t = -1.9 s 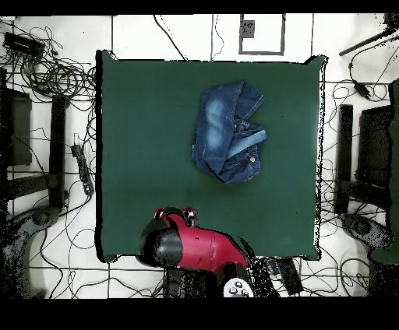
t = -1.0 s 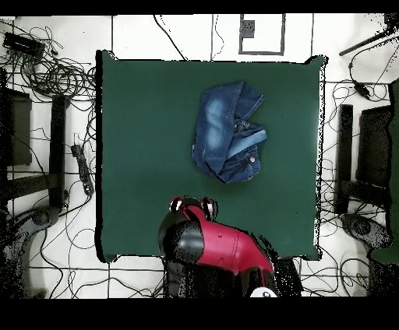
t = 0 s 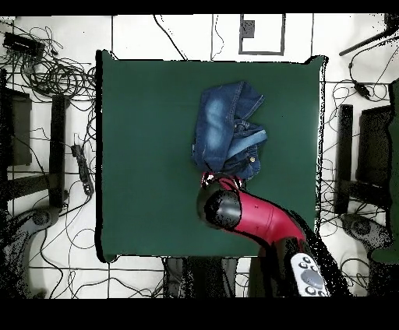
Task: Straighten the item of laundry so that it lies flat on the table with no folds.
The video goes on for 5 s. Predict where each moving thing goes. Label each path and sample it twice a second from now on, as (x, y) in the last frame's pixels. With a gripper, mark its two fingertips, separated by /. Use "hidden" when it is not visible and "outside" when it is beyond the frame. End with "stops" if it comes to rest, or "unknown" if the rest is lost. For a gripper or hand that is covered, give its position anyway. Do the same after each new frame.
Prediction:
gripper: (217, 173)/(230, 176) (219, 171)/(231, 173) (218, 169)/(230, 170) (222, 167)/(234, 168) (222, 161)/(235, 162) (228, 149)/(241, 152) (243, 141)/(254, 149) (250, 143)/(259, 152) (236, 148)/(243, 159) (242, 151)/(248, 162) (273, 156)/(277, 168)

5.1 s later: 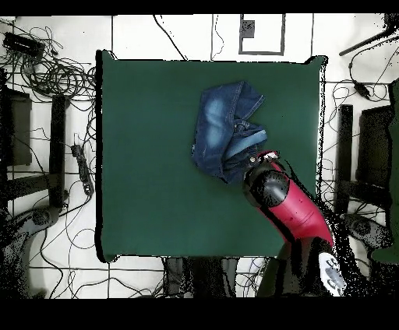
blue denim jeans: (228, 132) (228, 132) (228, 132) (228, 132) (228, 132) (228, 132) (227, 134) (228, 135) (229, 136) (231, 141) (232, 144)
gripper: (273, 156)/(277, 168) (267, 154)/(271, 166) (262, 154)/(266, 165) (252, 158)/(256, 169) (239, 159)/(244, 170) (233, 164)/(238, 174) (230, 169)/(235, 179) (236, 173)/(236, 173) (240, 175)/(240, 175) (247, 179)/(247, 179) (251, 173)/(251, 173)

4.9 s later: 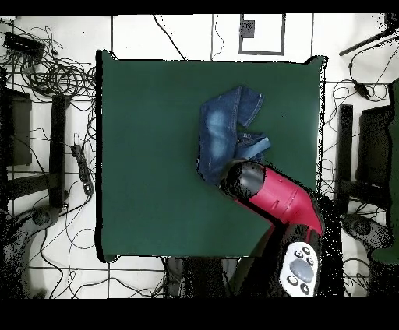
blue denim jeans: (232, 143) (231, 146) (237, 151) (254, 162) (267, 167) (270, 167) (270, 163) (274, 161) (278, 159) (274, 150) (265, 135)
gripper: (251, 174)/(251, 174) (246, 170)/(246, 170) (255, 175)/(255, 175) (289, 177)/(289, 177) (306, 177)/(306, 177) (309, 170)/(309, 170) (303, 159)/(303, 159) (309, 156)/(309, 156) (312, 149)/(312, 149) (309, 139)/(309, 139) (299, 122)/(299, 122)

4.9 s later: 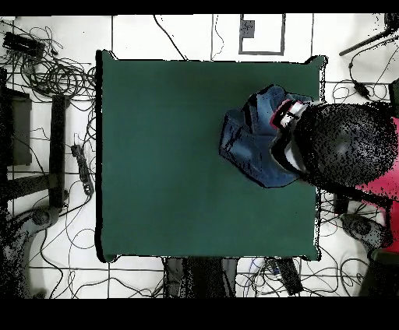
blue denim jeans: (267, 136) (257, 132) (253, 130) (249, 130) (248, 134) (252, 141) (259, 150) (261, 154) (261, 155) (261, 158) (262, 163)
gripper: (301, 122)/(301, 122) (286, 131)/(286, 131) (280, 140)/(280, 140) (276, 144)/(276, 144) (265, 163)/(265, 163) (278, 179)/(278, 179) (303, 201)/(303, 201) (302, 206)/(302, 206) (301, 207)/(301, 207) (301, 212)/(301, 212) (300, 220)/(300, 220)

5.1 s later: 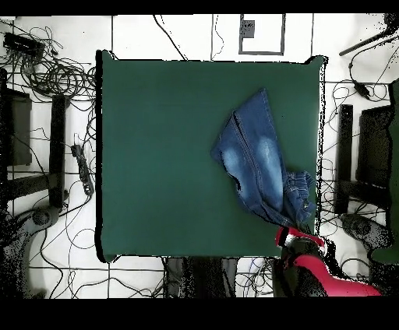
gripper: (299, 222)/(299, 222) (298, 224)/(298, 224) (300, 225)/(301, 226) (292, 223)/(305, 227) (276, 217)/(290, 220) (271, 197)/(285, 201) (271, 175)/(285, 178) (270, 156)/(284, 159) (265, 139)/(279, 143) (256, 128)/(271, 131) (251, 120)/(266, 123)

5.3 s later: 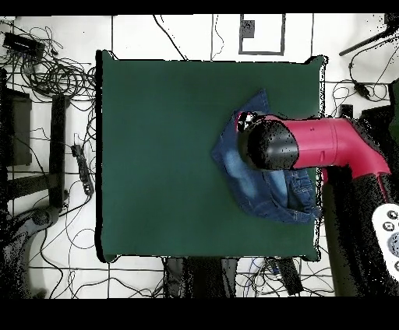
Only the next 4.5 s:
gripper: (253, 116)/(268, 119) (256, 110)/(271, 114) (259, 108)/(274, 112) (255, 108)/(269, 111) (244, 106)/(259, 107) (244, 105)/(259, 104) (246, 101)/(261, 99) (242, 103)/(257, 100) (239, 107)/(253, 103) (234, 107)/(247, 102)

